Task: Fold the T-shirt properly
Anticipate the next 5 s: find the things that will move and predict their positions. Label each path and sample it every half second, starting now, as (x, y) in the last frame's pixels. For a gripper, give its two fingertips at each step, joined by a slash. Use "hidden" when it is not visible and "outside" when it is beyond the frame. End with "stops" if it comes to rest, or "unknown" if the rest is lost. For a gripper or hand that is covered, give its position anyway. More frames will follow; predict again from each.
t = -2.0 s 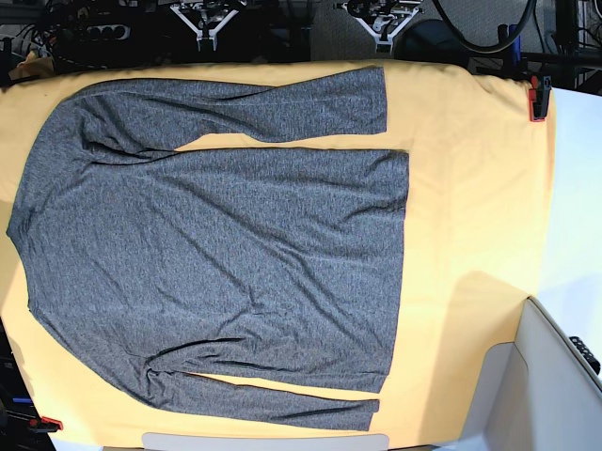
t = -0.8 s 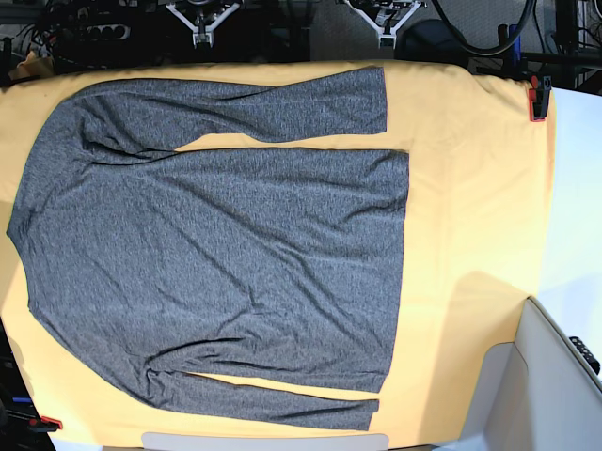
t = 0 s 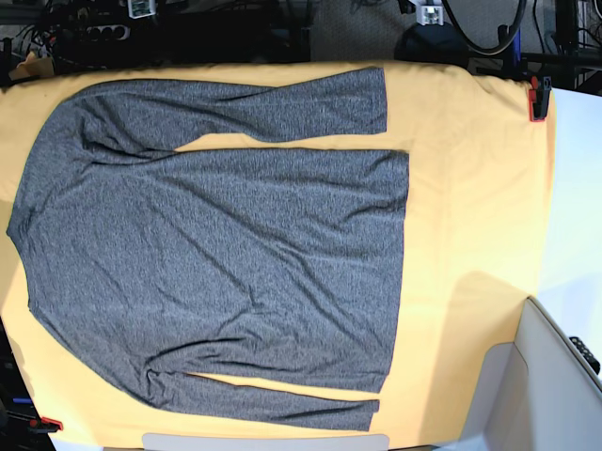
robot's left gripper: (409, 7)/(407, 7) (406, 37)/(405, 36) (402, 70)/(388, 64) (409, 105)/(392, 92) (415, 96)/(399, 90) (404, 94)/(390, 90) (369, 91)/(355, 86) (361, 90)/(360, 90) stops
robot's right gripper: (159, 19)/(158, 19) (147, 60)/(146, 60) (103, 111)/(99, 108) (78, 83)/(75, 76) (68, 86)/(64, 78) (62, 93)/(57, 85) (68, 90)/(61, 82) (67, 95)/(61, 88) (76, 100)/(71, 91) (80, 112)/(76, 99) (102, 122)/(98, 112)

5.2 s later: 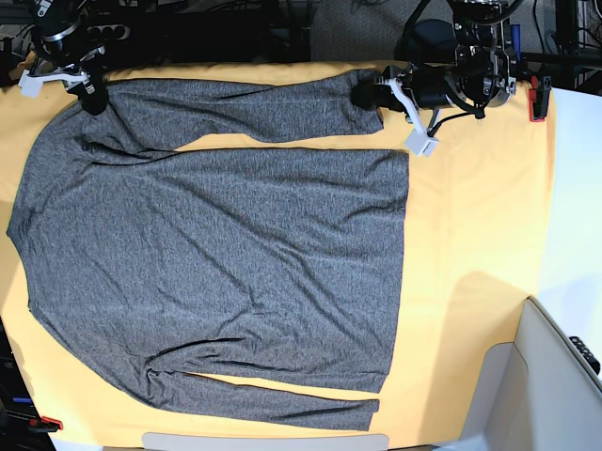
grey long-sleeved T-shirt: (213, 245) (214, 258) (216, 271) (217, 278) stops
robot's left gripper: (361, 91)/(360, 91) (361, 91)/(360, 90) (363, 154)/(362, 153) (366, 196)/(365, 196) (381, 181)/(369, 175) (402, 186)/(389, 177) (399, 172)/(387, 162) (419, 170)/(407, 162) (416, 155)/(404, 151) (409, 161)/(396, 157) (405, 160)/(393, 157)
robot's right gripper: (103, 113)/(101, 109) (100, 109)/(100, 108) (100, 172)/(99, 171) (114, 211)/(113, 210) (123, 210)/(111, 198) (73, 183)/(64, 168) (81, 199)/(79, 182) (76, 204)/(76, 195) (88, 201)/(88, 200) stops

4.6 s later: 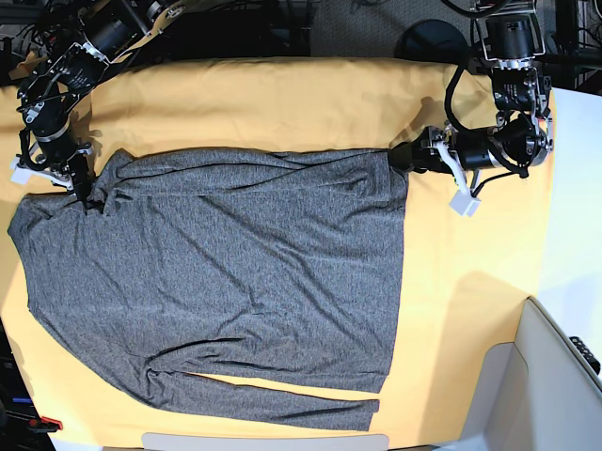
grey long-sleeved T-shirt: (217, 278) (217, 278) (217, 278) (217, 278) (217, 278) (217, 278) (217, 285) (217, 294) (220, 305) stops
robot's left gripper: (406, 160)/(393, 157) (402, 160)/(390, 157) (398, 165)/(385, 161) (379, 159)/(367, 154) (377, 152)/(376, 152) (378, 153)/(377, 153) (381, 188)/(380, 188) (385, 240)/(384, 240) (405, 242)/(404, 242) (407, 244)/(404, 244) (419, 241)/(408, 240)
robot's right gripper: (88, 200)/(88, 199) (88, 200)/(88, 199) (89, 198)/(89, 197) (89, 198)/(89, 197) (95, 193)/(95, 192) (95, 184)/(95, 183) (85, 202)/(85, 201) (90, 254)/(89, 253) (83, 253)/(82, 252) (83, 253)/(82, 251) (67, 236)/(66, 217)

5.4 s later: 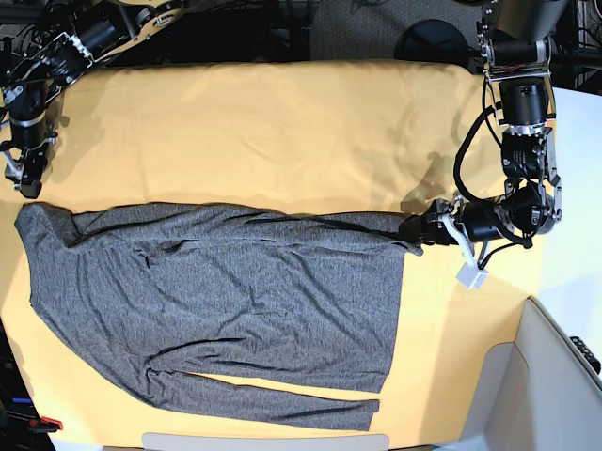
grey long-sleeved T-shirt: (218, 306) (218, 306) (218, 306) (218, 306) (218, 306) (218, 306) (218, 306) (218, 306) (218, 306) (221, 287) (227, 243)
robot's left gripper: (415, 231)/(403, 229) (414, 227)/(403, 225) (414, 227)/(402, 224) (414, 223)/(403, 221) (414, 223)/(403, 221) (415, 224)/(403, 222) (424, 221)/(412, 222) (411, 222)/(399, 222) (391, 235)/(380, 236) (407, 209)/(405, 209) (440, 159)/(439, 159)
robot's right gripper: (35, 201)/(41, 181) (43, 227)/(47, 217) (34, 204)/(39, 194) (32, 219)/(40, 200) (43, 246)/(50, 226) (58, 237)/(59, 235) (55, 240)/(58, 230) (55, 241)/(58, 230) (56, 239)/(59, 228) (59, 215)/(59, 214) (41, 166)/(41, 165)

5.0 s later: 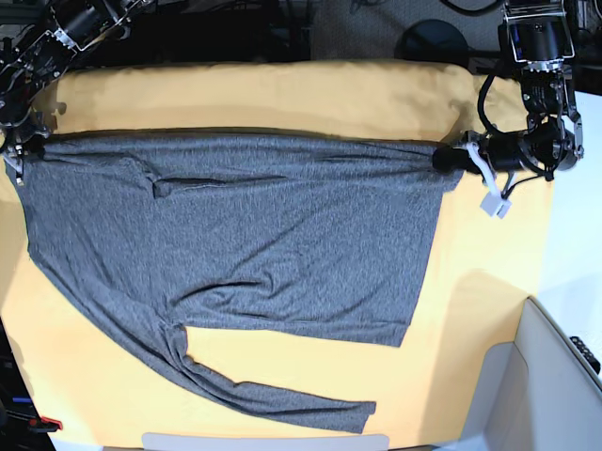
grey long-sleeved T-shirt: (228, 244) (224, 217) (223, 213) stops
robot's left gripper: (439, 163)/(438, 163) (440, 125)/(439, 124) (438, 113)/(436, 112) (433, 102)/(431, 102) (434, 104)/(426, 102) (438, 105)/(430, 102) (447, 104)/(439, 101) (491, 134)/(480, 130) (457, 263)/(447, 259) (429, 287)/(419, 289) (434, 296)/(423, 300)
robot's right gripper: (42, 169)/(42, 168) (33, 132)/(33, 131) (35, 129)/(35, 128) (33, 131)/(33, 130) (47, 148)/(48, 133) (45, 129)/(46, 114) (23, 112)/(22, 96) outside (25, 242)/(18, 228) (85, 300)/(75, 288) (92, 304)/(82, 292)

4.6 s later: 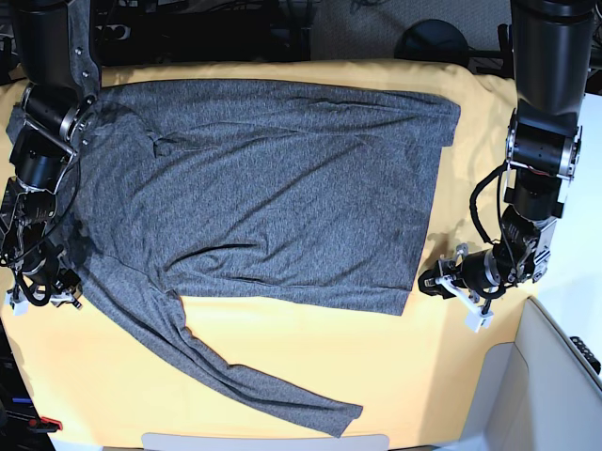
robot's left gripper: (429, 286)/(419, 288) (433, 295)/(422, 299) (424, 279)/(411, 284) (409, 279)/(396, 283) (395, 281)/(384, 284) (391, 281)/(390, 281) (392, 279)/(390, 279) (392, 279)/(391, 279) (392, 278)/(390, 278) (389, 280)/(388, 280) (403, 255)/(402, 255)
robot's right gripper: (85, 301)/(75, 289) (92, 302)/(83, 290) (92, 293)/(82, 282) (93, 289)/(83, 278) (94, 283)/(85, 271) (50, 291)/(38, 277) (63, 266)/(44, 255) (76, 270)/(56, 261) (76, 267)/(74, 266) (66, 256)/(66, 256) (55, 248)/(54, 248)

